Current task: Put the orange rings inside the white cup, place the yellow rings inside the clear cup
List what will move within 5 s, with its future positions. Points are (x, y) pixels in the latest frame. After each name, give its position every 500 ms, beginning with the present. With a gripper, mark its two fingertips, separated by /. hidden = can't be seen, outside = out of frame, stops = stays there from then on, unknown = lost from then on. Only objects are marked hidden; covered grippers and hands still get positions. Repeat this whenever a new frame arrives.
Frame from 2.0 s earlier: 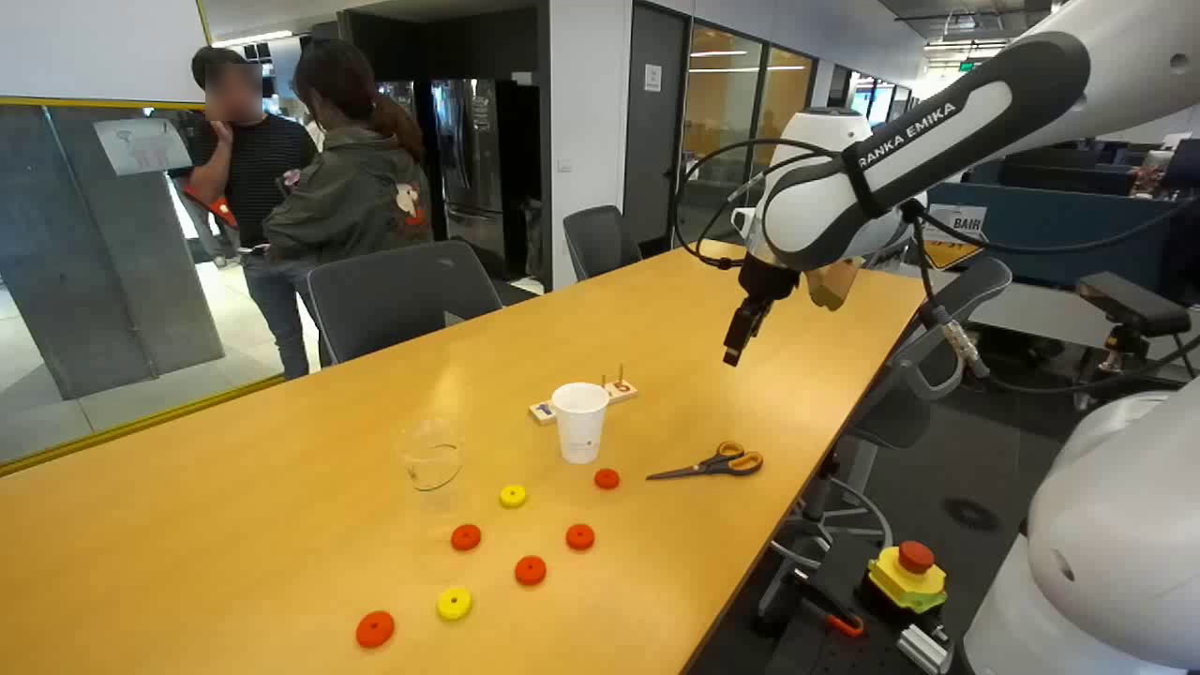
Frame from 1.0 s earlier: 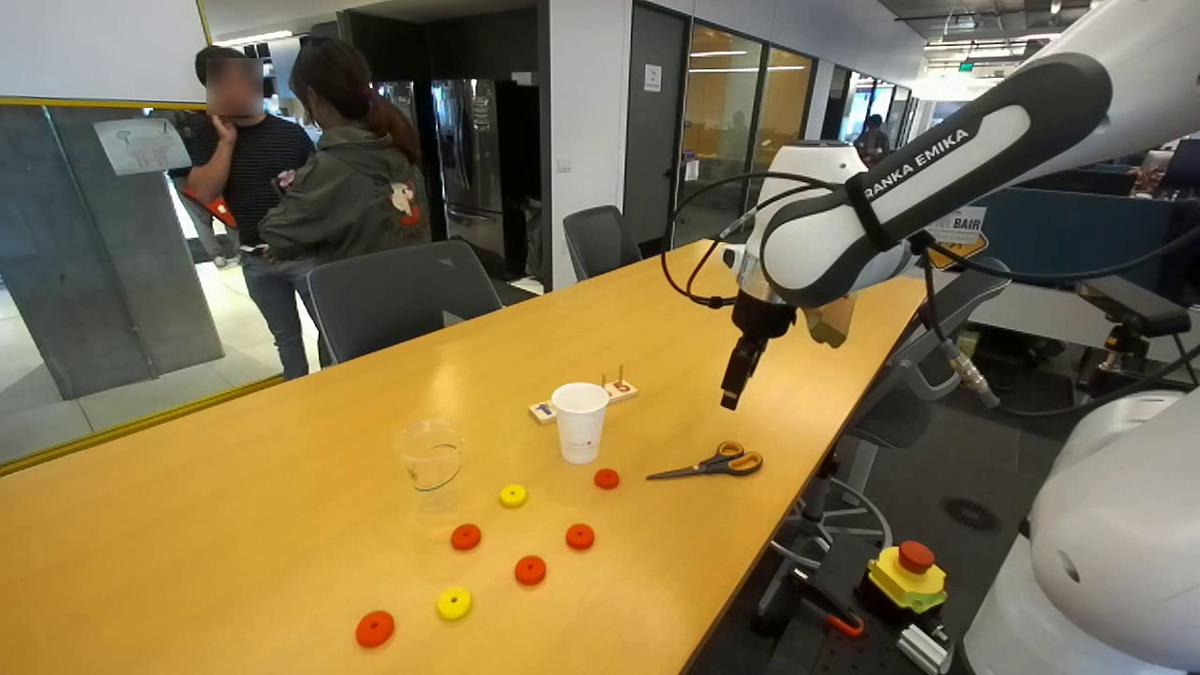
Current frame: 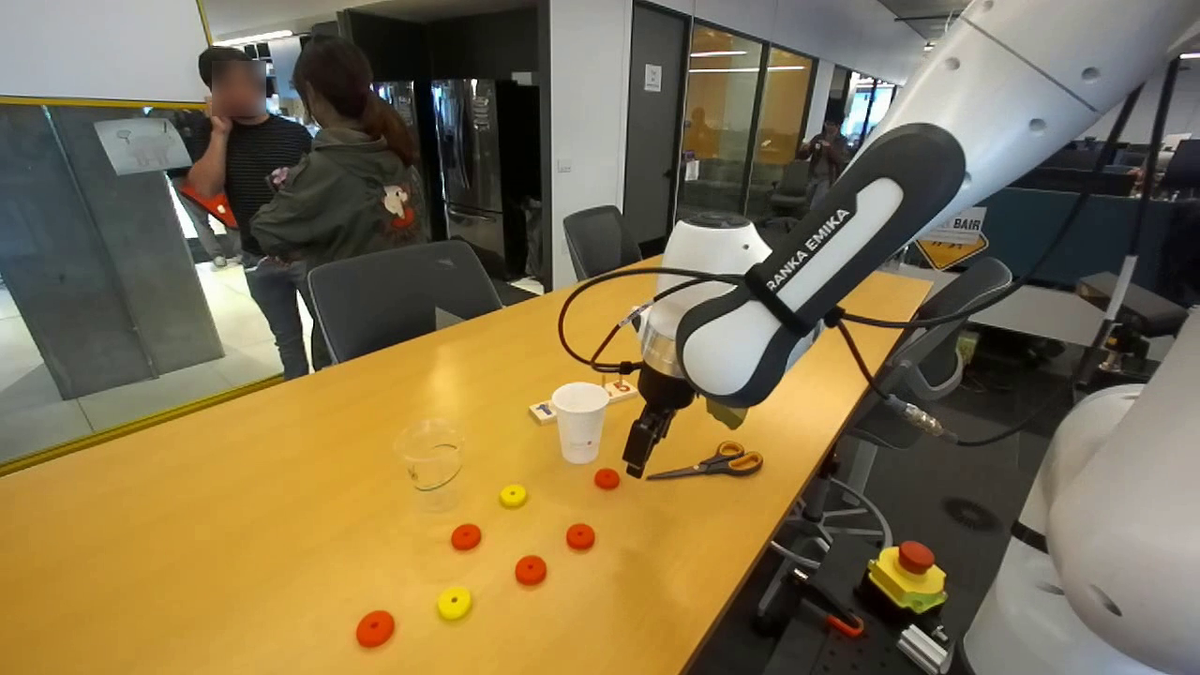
orange ring: (606, 478) (606, 478) (606, 478) (606, 478) (606, 478) (606, 478) (620, 473) (644, 447) (635, 409) (605, 396) hidden
gripper: (658, 435)/(635, 472) (652, 462)/(627, 501) (639, 468)/(614, 507) (626, 463)/(600, 499) (625, 457)/(598, 492) (618, 468)/(595, 494) (621, 466)/(607, 481) (656, 442)/(642, 457) (640, 396)/(624, 408) (607, 385)/(590, 396) (590, 390)/(572, 400)

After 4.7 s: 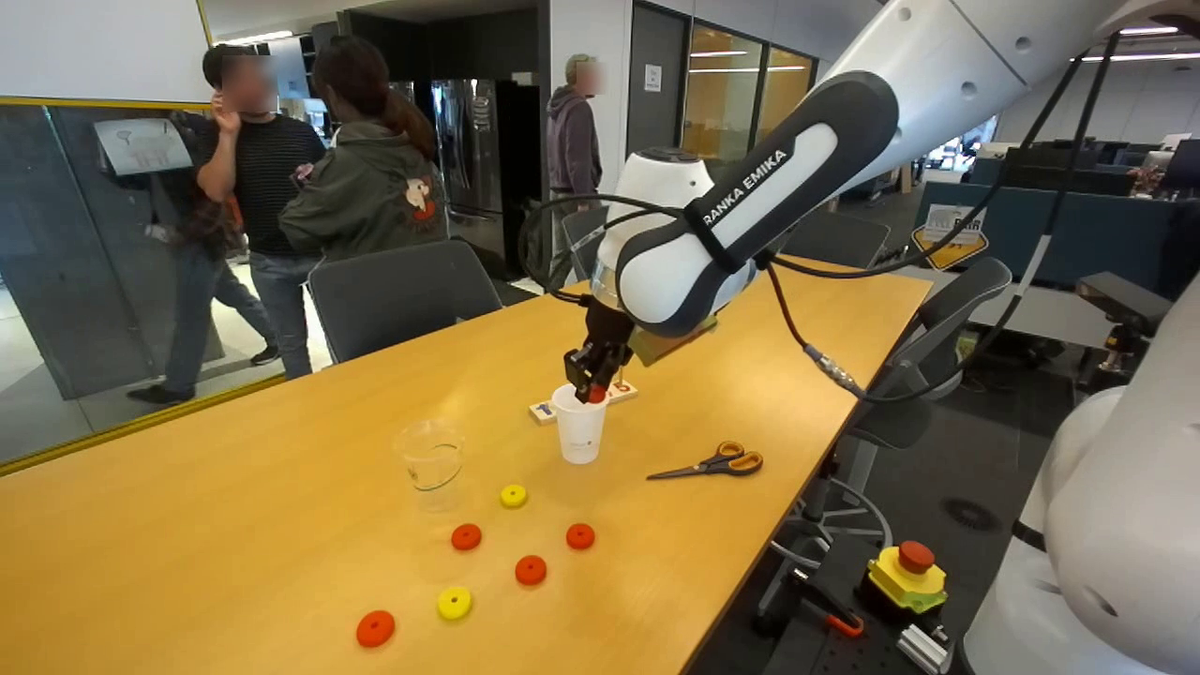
gripper: (599, 388)/(582, 399) (588, 387)/(571, 398) (606, 382)/(579, 401) (631, 401)/(603, 434) (642, 454)/(632, 502) (608, 503)/(610, 560) (589, 526)/(598, 584) (574, 519)/(583, 575) (572, 511)/(581, 563) (575, 509)/(582, 560) (575, 521)/(580, 550)

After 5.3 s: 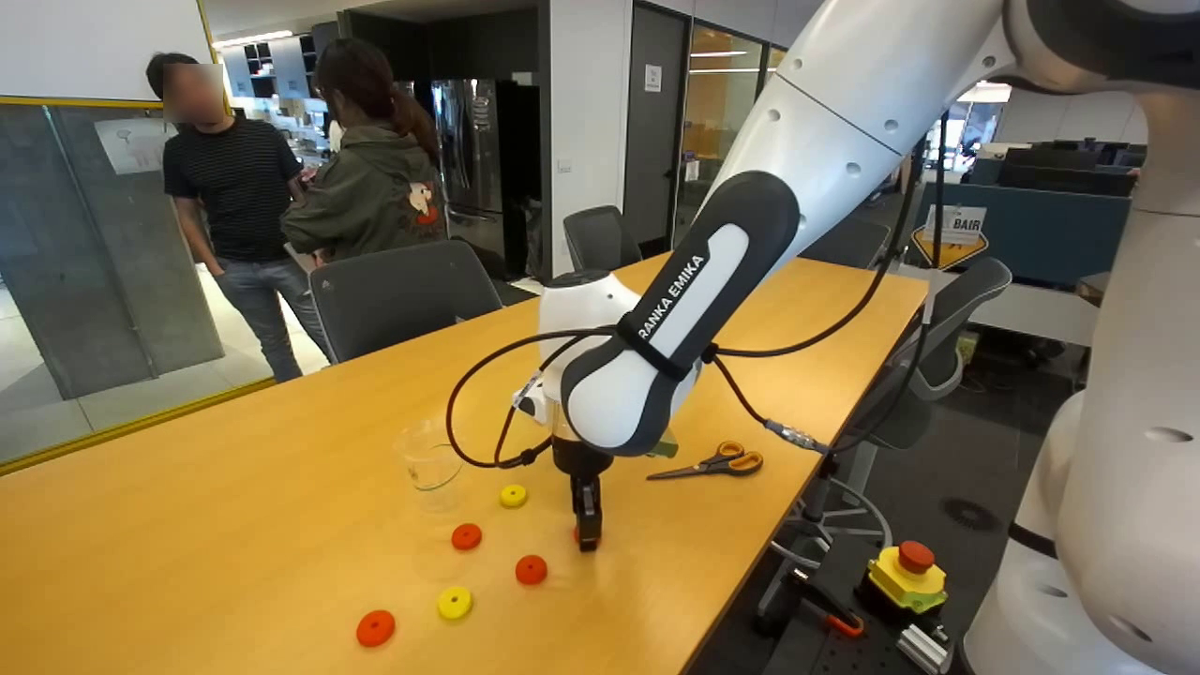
orange ring: (587, 534) (598, 470) (589, 409) (576, 390) hidden hidden hidden hidden hidden hidden hidden
gripper: (584, 525)/(588, 546) (602, 475)/(604, 493) (589, 395)/(587, 410) (576, 380)/(573, 395) (570, 392)/(566, 407) (575, 387)/(569, 407) (569, 370)/(567, 408) (535, 415)/(548, 459) (537, 455)/(556, 496) (516, 466)/(535, 505) (506, 467)/(524, 505)

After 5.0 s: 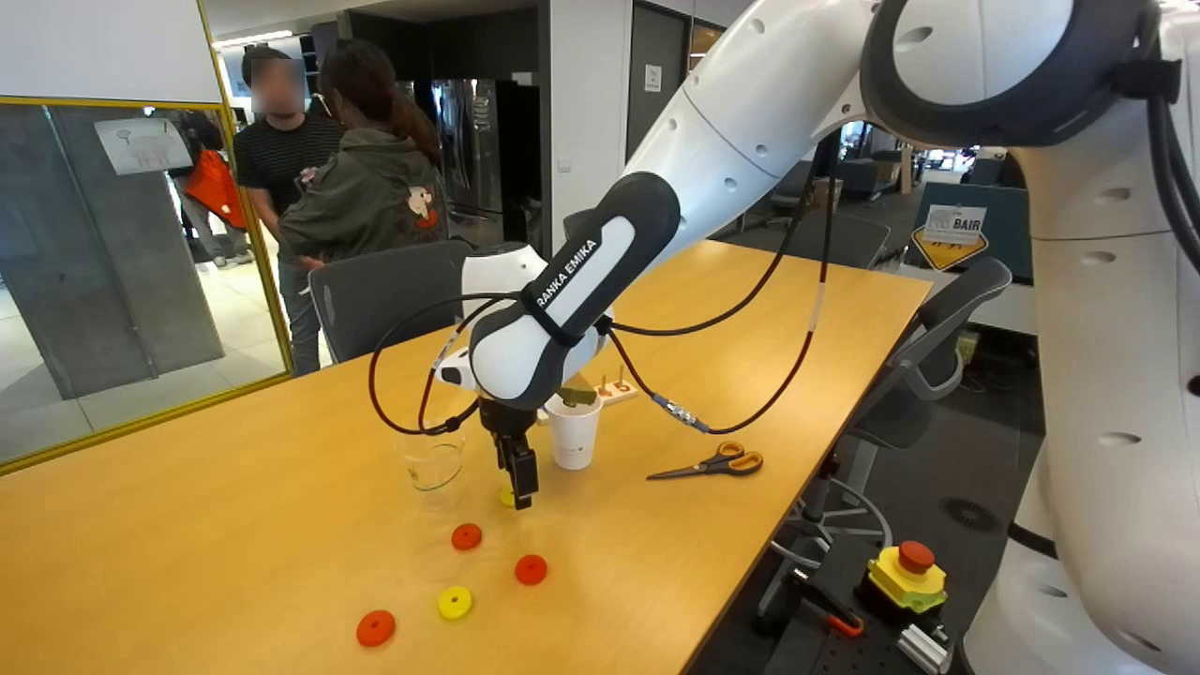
yellow ring: (512, 495) (512, 495) (512, 495) (510, 486) (503, 469) (482, 436) (462, 420) (441, 427) (439, 446) (439, 493) (442, 496)
gripper: (506, 467)/(524, 505) (506, 467)/(522, 503) (506, 469)/(522, 504) (506, 478)/(514, 494) (508, 462)/(515, 478) (483, 422)/(489, 441) (460, 406)/(468, 427) (439, 414)/(444, 436) (439, 427)/(444, 448) (438, 417)/(448, 456) (465, 406)/(467, 454)

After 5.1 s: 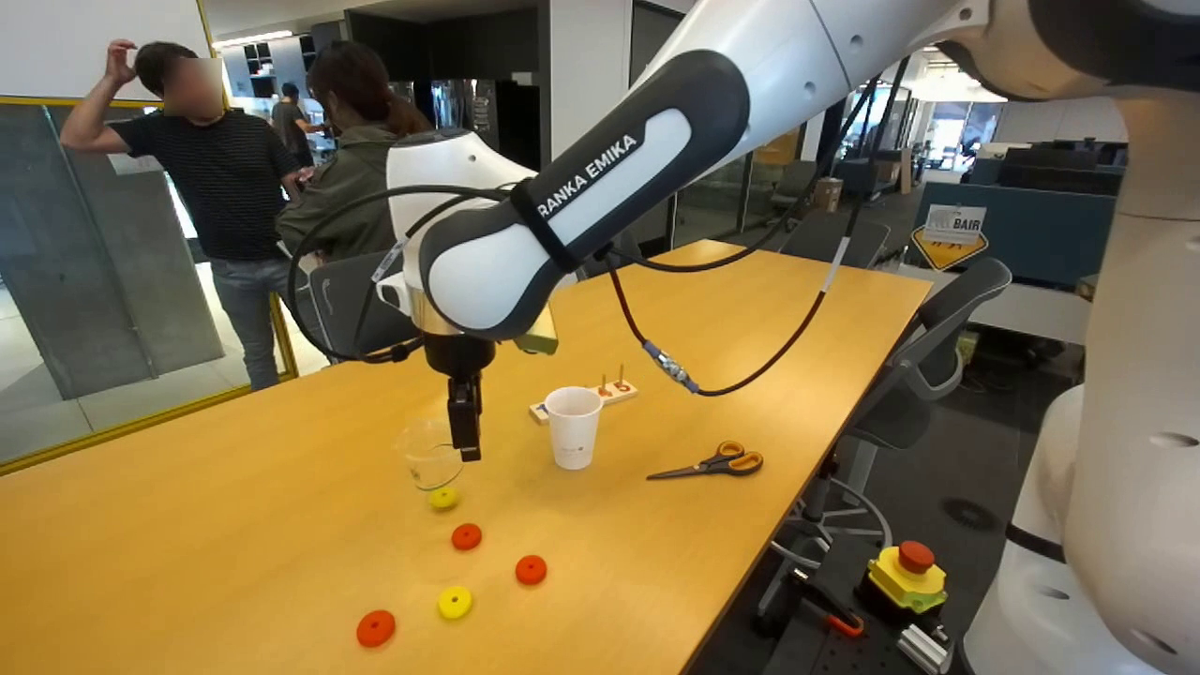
orange ring: (531, 570) (531, 570) (531, 570) (531, 570) (531, 570) (531, 570) (531, 570) (535, 566) (543, 517) (554, 447) (564, 377)
gripper: (474, 408)/(473, 456) (525, 444)/(499, 500) (547, 484)/(502, 538) (548, 510)/(503, 559) (556, 522)/(511, 570) (559, 534)/(514, 581) (556, 540)/(511, 587) (540, 555)/(519, 578) (543, 524)/(523, 543) (541, 418)/(519, 431) (572, 371)/(553, 383)

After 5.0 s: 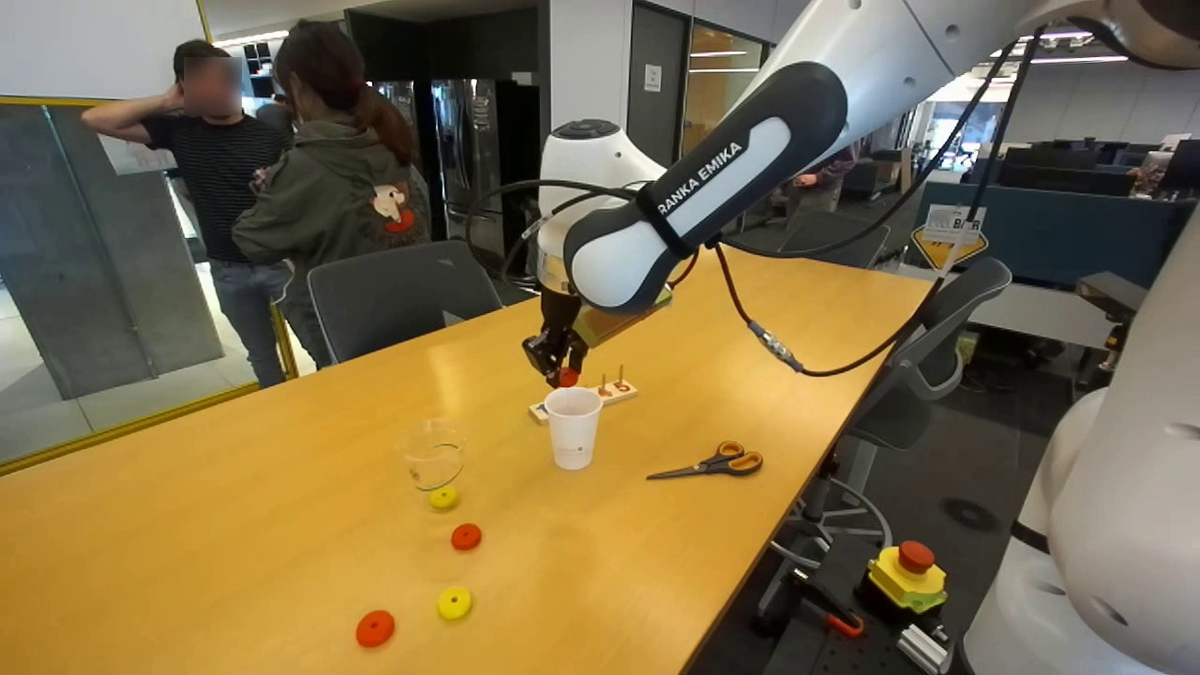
gripper: (572, 371)/(553, 383) (583, 383)/(565, 395) (587, 384)/(559, 403) (565, 391)/(522, 424) (542, 454)/(495, 498) (531, 488)/(481, 534) (512, 500)/(461, 543) (503, 506)/(449, 544) (500, 511)/(445, 548) (497, 515)/(443, 552) (486, 524)/(452, 548)

